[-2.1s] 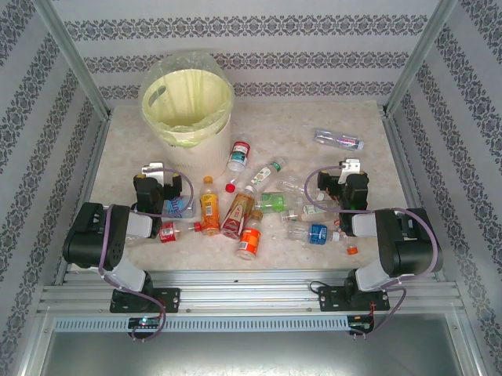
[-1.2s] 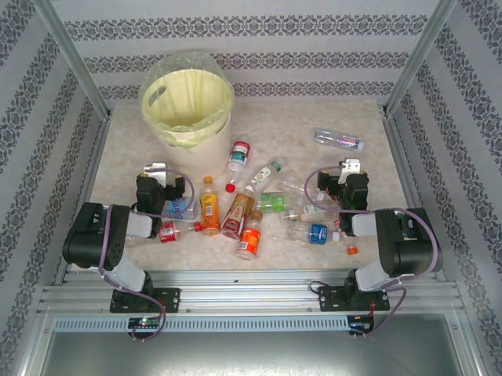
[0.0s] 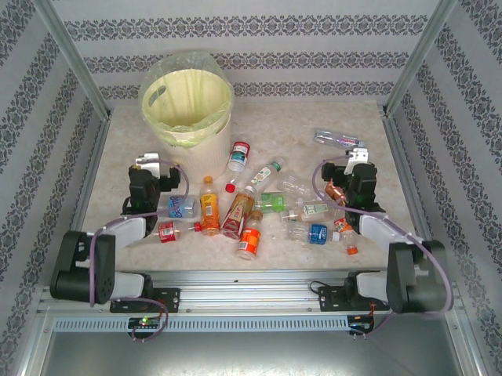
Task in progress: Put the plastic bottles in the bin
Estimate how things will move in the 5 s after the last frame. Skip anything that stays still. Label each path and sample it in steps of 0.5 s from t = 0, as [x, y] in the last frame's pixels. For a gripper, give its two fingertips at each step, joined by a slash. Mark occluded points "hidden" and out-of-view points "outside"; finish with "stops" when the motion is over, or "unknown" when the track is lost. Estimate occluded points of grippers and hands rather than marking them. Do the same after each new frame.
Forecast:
clear bottle with orange label and cap: [345, 229] [345, 229] [345, 229] [345, 229] [345, 229] [344, 227] [343, 224] [343, 224] [343, 218] [344, 208] [339, 194]
brown coffee bottle: [342, 197] [342, 197] [342, 196] [342, 195] [341, 195] [345, 193] hidden [366, 183] [375, 183] [386, 183] [392, 183]
blue-label bottle with white cap: [311, 233] [311, 233] [311, 233] [311, 233] [311, 233] [312, 237] [313, 244] stops
robot's left gripper: [143, 165]/[172, 165] [184, 164]/[211, 168] [223, 182]/[242, 194] [223, 185]/[240, 199] [222, 191]/[239, 204] [223, 193]/[240, 206] [223, 196]/[240, 207] [222, 196]/[240, 207] [222, 196]/[240, 208] [221, 196]/[240, 207] [221, 195]/[241, 201]
robot's right gripper: [330, 160]/[358, 162] [339, 163]/[366, 173] [342, 201]/[365, 212] [336, 215]/[359, 226] [333, 221]/[356, 232] [333, 222]/[354, 232] [334, 221]/[355, 230] [328, 223]/[351, 231] [332, 225]/[350, 231] [337, 213]/[352, 217] [333, 198]/[347, 202]

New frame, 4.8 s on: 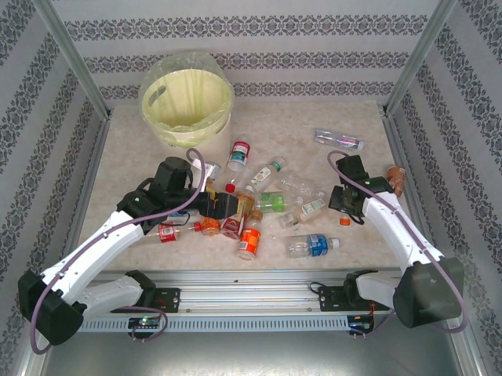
clear bottle with orange label and cap: [345, 199] [330, 186] [294, 181] [282, 186] [279, 186] [270, 165] [249, 144] [221, 124] [194, 103] hidden hidden
brown coffee bottle: [395, 184] [387, 183] [383, 183] [392, 184] [386, 183] [390, 183] [392, 183] [392, 183] [391, 183] hidden hidden
robot's left gripper: [220, 196]/[239, 204] [229, 191]/[249, 194] [255, 177]/[272, 177] [270, 168]/[283, 169] [272, 169]/[282, 169] [268, 157]/[277, 157] [215, 94]/[228, 92] [172, 74]/[187, 70] [180, 84]/[195, 83] [187, 107]/[201, 107] [183, 115]/[205, 115]
robot's right gripper: [337, 203]/[351, 207] [321, 192]/[334, 196] [288, 189]/[296, 189] [277, 195]/[284, 194] [274, 196]/[282, 195] [274, 194]/[291, 191] [285, 192]/[302, 188] [293, 195]/[311, 191] [299, 195]/[323, 195] [306, 196]/[333, 199] [329, 187]/[357, 199]

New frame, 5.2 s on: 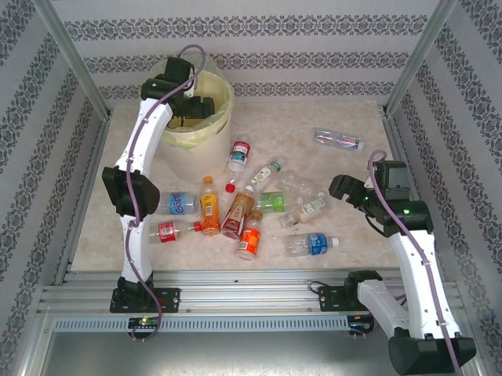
brown coffee bottle: hidden hidden [387, 186] [387, 186] [386, 186] [385, 185] [385, 184] [384, 183] [372, 174] [348, 156] [311, 153]
robot's left gripper: [180, 112]/[206, 112] [169, 89]/[200, 88] [195, 126]/[222, 133] [218, 164]/[242, 174] [236, 171]/[260, 181] [239, 175]/[262, 186] [242, 177]/[265, 187] [242, 178]/[266, 188] [242, 181]/[266, 189] [246, 179]/[269, 184] [263, 167]/[283, 171]
robot's right gripper: [336, 186]/[364, 198] [358, 186]/[386, 200] [374, 190]/[400, 203] [378, 194]/[401, 207] [375, 198]/[396, 210] [369, 197]/[389, 208] [370, 198]/[386, 206] [374, 199]/[385, 205] [365, 190]/[376, 194] [338, 168]/[348, 172] [298, 179]/[307, 179]

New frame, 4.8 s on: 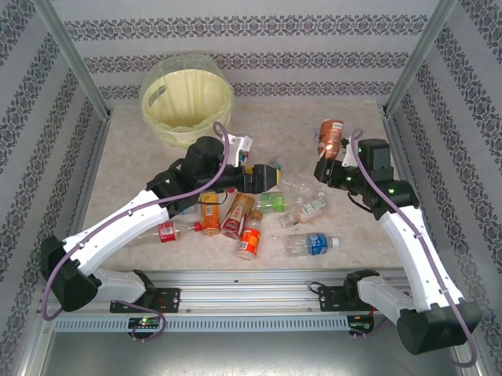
brown coffee bottle: [329, 146] [289, 161] [274, 166] [272, 167] [266, 161] [239, 134] [209, 107] [191, 97] [193, 113] hidden hidden
robot's left gripper: [257, 171]/[278, 174] [267, 159]/[284, 163] [266, 158]/[282, 160] [269, 158]/[282, 159] [270, 156]/[279, 157] [229, 115]/[241, 114] [184, 73]/[199, 69] [182, 87]/[198, 85] [185, 107]/[202, 106] [180, 107]/[207, 105] [165, 89]/[196, 86]
robot's right gripper: [317, 168]/[327, 171] [280, 189]/[289, 187] [269, 194]/[277, 191] [266, 196]/[274, 193] [262, 196]/[276, 191] [270, 186]/[289, 177] [274, 185]/[295, 177] [280, 186]/[302, 178] [290, 187]/[314, 181] [295, 199]/[323, 197] [312, 212]/[339, 221]

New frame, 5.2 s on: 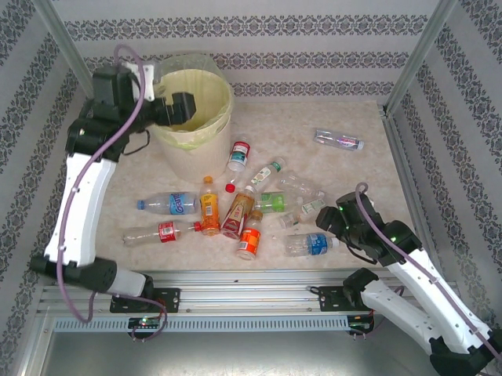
robot's left gripper: [160, 101]/[191, 101] [201, 158]/[226, 170] [245, 194]/[264, 213] [263, 203]/[282, 221] [267, 219]/[286, 234] [279, 266]/[297, 279] [299, 265]/[318, 277] [301, 251]/[320, 260] [294, 233]/[313, 239] [274, 219]/[293, 229] [242, 216]/[263, 228]
robot's right gripper: [323, 218]/[346, 230] [331, 230]/[346, 246] [329, 235]/[342, 253] [327, 236]/[336, 255] [328, 232]/[338, 253] [324, 219]/[342, 237] [313, 225]/[335, 237] [319, 225]/[339, 238] [318, 224]/[338, 237] [301, 233]/[326, 240] [288, 244]/[315, 244]

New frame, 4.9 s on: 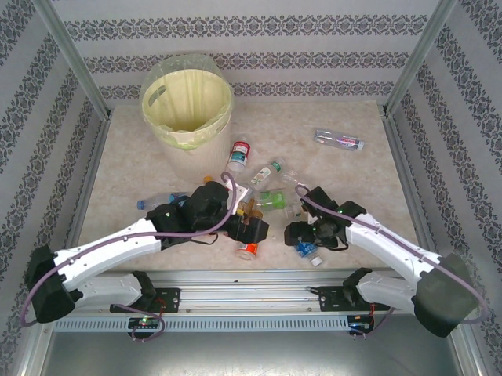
blue-label bottle with white cap: [302, 241] [300, 243] [296, 235] [277, 223] [267, 217] [262, 207] [235, 164] [193, 103] [187, 94] [189, 99] [194, 121]
robot's left gripper: [247, 216]/[268, 228] [231, 215]/[253, 226] [232, 219]/[254, 227] [250, 211]/[268, 214] [259, 205]/[275, 207] [264, 199]/[273, 199] [230, 149]/[241, 149] [178, 86]/[193, 80] [172, 81]/[187, 75] [176, 83]/[191, 79] [179, 102]/[199, 98]
robot's right gripper: [290, 240]/[317, 242] [290, 251]/[312, 248] [288, 243]/[303, 241] [268, 230]/[280, 227] [261, 230]/[271, 226] [260, 227]/[273, 222] [264, 216]/[281, 208] [267, 213]/[287, 205] [276, 212]/[298, 206] [281, 212]/[304, 207] [280, 214]/[304, 209]

